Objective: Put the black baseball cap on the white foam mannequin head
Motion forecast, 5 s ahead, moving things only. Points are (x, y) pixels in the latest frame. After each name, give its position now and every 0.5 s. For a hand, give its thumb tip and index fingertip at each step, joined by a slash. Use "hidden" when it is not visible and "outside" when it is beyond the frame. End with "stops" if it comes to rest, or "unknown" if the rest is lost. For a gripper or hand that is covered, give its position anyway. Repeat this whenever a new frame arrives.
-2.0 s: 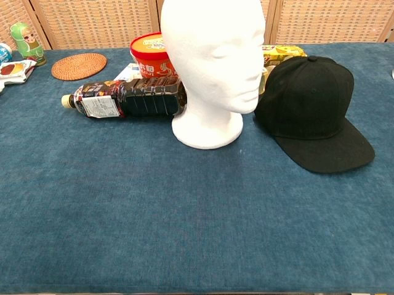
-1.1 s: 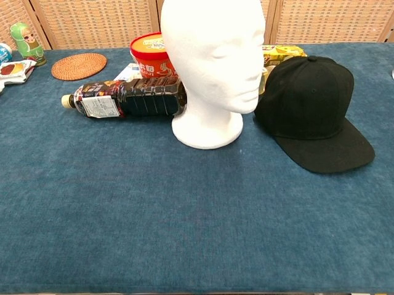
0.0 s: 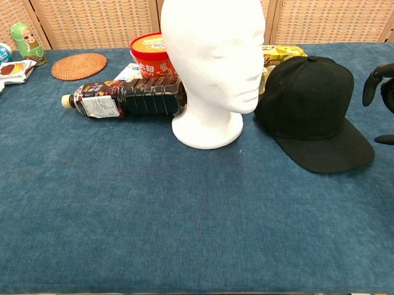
black baseball cap: (311, 114) (311, 114) (311, 114) (311, 114) (309, 108) (303, 84) (299, 69) (298, 60) (305, 38) (315, 3) hidden
five-fingered robot hand: (376, 140)/(366, 104) (363, 159)/(355, 130) (358, 171)/(349, 145) (350, 171)/(342, 145) (341, 163)/(336, 138) (337, 128)/(334, 99) (332, 102)/(332, 78) (325, 90)/(331, 79) (337, 73)/(346, 63) (352, 33)/(366, 18) outside

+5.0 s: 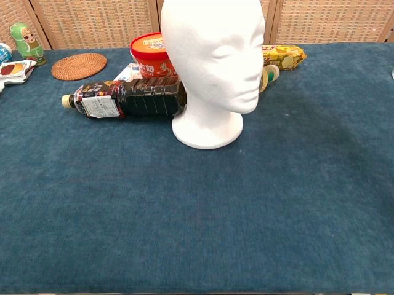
black baseball cap: hidden hidden hidden (219, 0) (221, 0) (226, 0) (221, 2) (219, 8) (226, 11) (232, 14) (236, 15)
five-fingered robot hand: outside outside outside (265, 7)/(271, 0) (260, 11)/(266, 0) (272, 5)/(275, 0) (269, 17)/(272, 5) (270, 31)/(275, 15) (277, 33)/(284, 13) (282, 31)/(292, 4) (296, 28)/(310, 0)

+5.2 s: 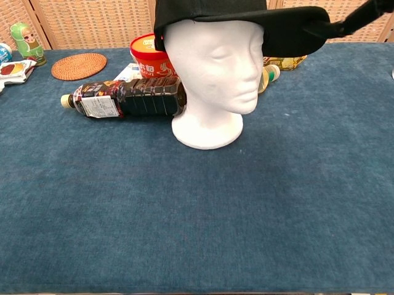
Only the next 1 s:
five-fingered robot hand: (305, 27)/(320, 0) (354, 39)/(374, 0) outside

